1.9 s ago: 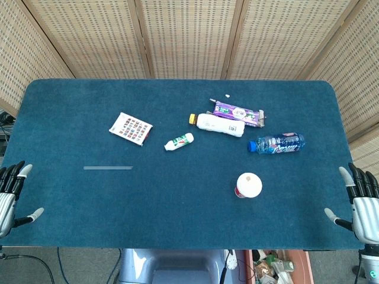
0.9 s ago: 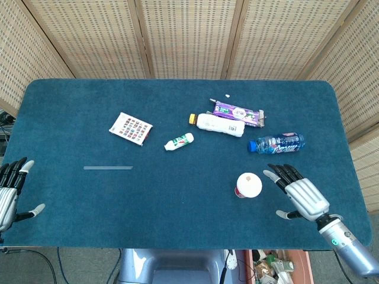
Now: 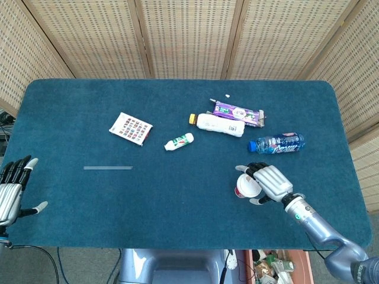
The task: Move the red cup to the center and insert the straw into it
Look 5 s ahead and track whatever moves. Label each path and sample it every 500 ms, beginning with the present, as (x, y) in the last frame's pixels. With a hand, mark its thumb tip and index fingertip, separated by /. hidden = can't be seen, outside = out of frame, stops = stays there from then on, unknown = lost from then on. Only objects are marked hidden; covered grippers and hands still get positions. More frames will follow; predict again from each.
red cup with white lid: (248, 186) (238, 186) (206, 178) (168, 184) (153, 189) (159, 184) stops
left hand: (47, 202)/(37, 159) (47, 201)/(37, 157) (47, 200)/(37, 157) (47, 200)/(36, 156) (47, 199)/(37, 156) (47, 199)/(38, 156) (47, 199)/(37, 155) (58, 190)/(50, 150) (95, 173)/(97, 146) (101, 168)/(102, 154) (96, 171)/(95, 162)
right hand: (250, 200)/(236, 167) (237, 199)/(229, 175) (205, 191)/(195, 167) (169, 197)/(157, 174) (155, 201)/(142, 179) (162, 201)/(137, 168) (181, 202)/(154, 169) (244, 184)/(225, 148) (299, 193)/(303, 152) (303, 194)/(310, 153) (300, 193)/(307, 152)

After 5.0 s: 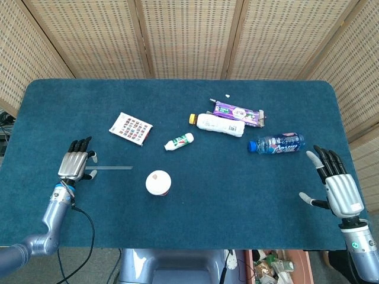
translucent straw: (108, 168) (108, 168) (108, 168) (107, 168) (106, 160) (116, 149) (135, 151) (137, 149) (142, 151) (148, 154) (150, 155)
left hand: (96, 171)/(95, 162) (97, 170)/(97, 163) (98, 170)/(99, 164) (98, 170)/(98, 166) (96, 161)/(96, 158) (104, 144)/(105, 141) (127, 141)/(130, 140) (133, 142)/(136, 141) (138, 144)/(141, 143) (143, 146)/(147, 145) (146, 146)/(150, 146)
right hand: (300, 193)/(307, 152) (300, 193)/(308, 152) (301, 193)/(308, 151) (300, 193)/(307, 152) (300, 193)/(308, 152) (301, 193)/(310, 151) (307, 191)/(319, 149) (311, 190)/(326, 147) (313, 189)/(328, 146) (313, 189)/(330, 146) (315, 189)/(332, 146)

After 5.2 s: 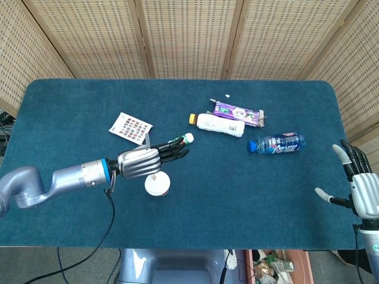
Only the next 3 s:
translucent straw: (150, 156) (151, 156) (154, 160) (156, 167) (157, 171) hidden hidden
left hand: (146, 147)/(150, 146) (148, 147)/(152, 147) (151, 150)/(154, 152) (154, 159)/(158, 160) (155, 163)/(161, 166) (153, 164)/(168, 167) (148, 161)/(172, 159)

